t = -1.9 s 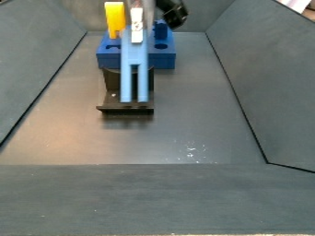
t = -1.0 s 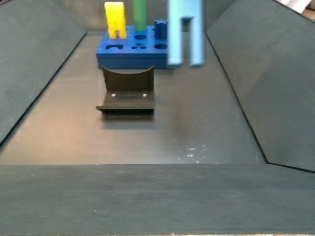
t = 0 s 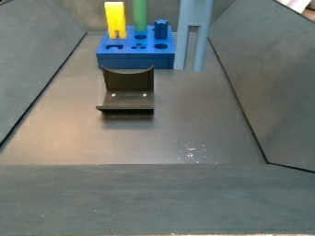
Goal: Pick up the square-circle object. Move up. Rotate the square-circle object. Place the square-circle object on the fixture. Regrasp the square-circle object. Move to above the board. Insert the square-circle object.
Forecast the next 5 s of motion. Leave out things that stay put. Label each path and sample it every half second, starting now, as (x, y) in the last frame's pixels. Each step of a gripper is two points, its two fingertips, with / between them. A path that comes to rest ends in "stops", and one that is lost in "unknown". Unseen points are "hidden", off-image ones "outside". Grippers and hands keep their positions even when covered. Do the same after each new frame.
light blue two-pronged square-circle object: (194, 26) (197, 25) (198, 25) (200, 25) (201, 27) (202, 28) (201, 38) (197, 59) (195, 67) stops
gripper: (201, 1)/outside outside outside outside outside outside (213, 17)/(194, 17) (207, 47)/(190, 48) (206, 51)/(188, 52) (206, 52)/(188, 52) (216, 45)/(177, 45)

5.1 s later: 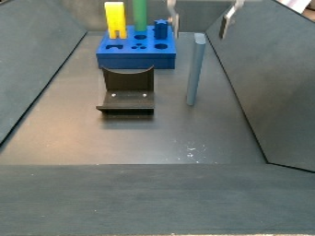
gripper: (218, 38)/(178, 38) (223, 22)/(182, 23) (218, 20)/(185, 26) (213, 19)/(191, 28) (206, 17)/(199, 30) (200, 17)/(206, 30) (193, 17)/(214, 30) (188, 18)/(220, 29) (184, 19)/(223, 27) (182, 21)/(224, 25) (182, 23)/(224, 24)

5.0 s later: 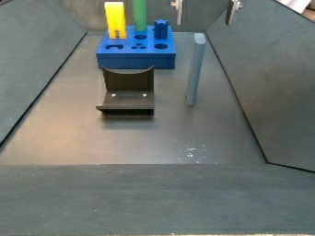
light blue two-pronged square-circle object: (195, 68) (197, 69) (203, 66) (223, 45) (244, 21) (262, 2) (261, 0) hidden hidden hidden hidden
gripper: (182, 23)/(224, 24) (180, 48)/(219, 47) (192, 57)/(209, 57) (215, 32)/(233, 32) outside outside outside outside outside outside outside

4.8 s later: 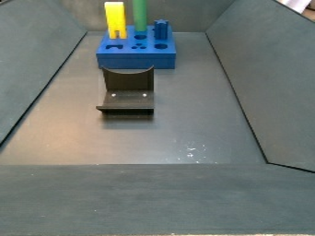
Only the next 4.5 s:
light blue two-pronged square-circle object: hidden hidden (163, 0) (163, 0) (161, 1) (156, 3) (159, 5) (161, 6) (161, 8) (161, 15)
gripper: outside outside outside outside outside outside outside outside outside (164, 5)/(164, 8)

